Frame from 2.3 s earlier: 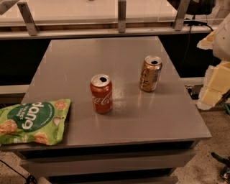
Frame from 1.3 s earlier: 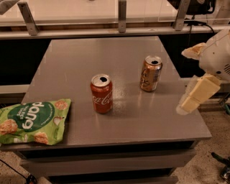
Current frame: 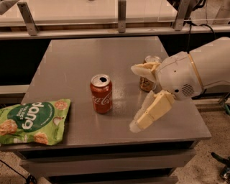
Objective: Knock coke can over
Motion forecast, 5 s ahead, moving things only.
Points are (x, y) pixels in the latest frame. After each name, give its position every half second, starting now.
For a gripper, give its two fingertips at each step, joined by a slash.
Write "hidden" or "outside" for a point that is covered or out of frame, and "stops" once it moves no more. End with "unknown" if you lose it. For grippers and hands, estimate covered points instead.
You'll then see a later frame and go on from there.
robot gripper: (132, 68)/(133, 128) (131, 63)/(130, 123) (128, 56)/(123, 114) (124, 53)/(115, 108) (118, 58)/(110, 111) (113, 64)/(105, 115) (113, 68)/(103, 118) (114, 71)/(103, 120) (109, 72)/(99, 120) (101, 72)/(93, 118) (93, 72)/(87, 116)

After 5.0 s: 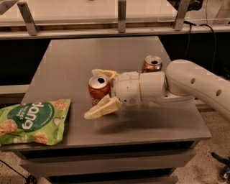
red Coca-Cola can: (100, 95) (99, 94) (100, 94) (103, 92) (111, 88) (126, 82) (139, 81) (143, 87) (138, 92) (132, 93) (130, 93)
robot gripper: (93, 72)/(87, 116) (92, 76)/(85, 107) (93, 78)/(86, 102) (97, 76)/(89, 100) (103, 74)/(97, 97) (117, 70)/(112, 94) (129, 72)/(128, 94) (136, 78)/(135, 100) (133, 83)/(132, 106) (127, 84)/(126, 107) (125, 85)/(124, 108)

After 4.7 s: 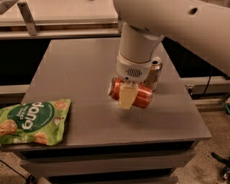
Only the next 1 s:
red Coca-Cola can: (130, 93) (122, 95) (99, 101)
robot gripper: (126, 85)/(125, 107) (125, 82)/(124, 111) (126, 74)/(124, 121)

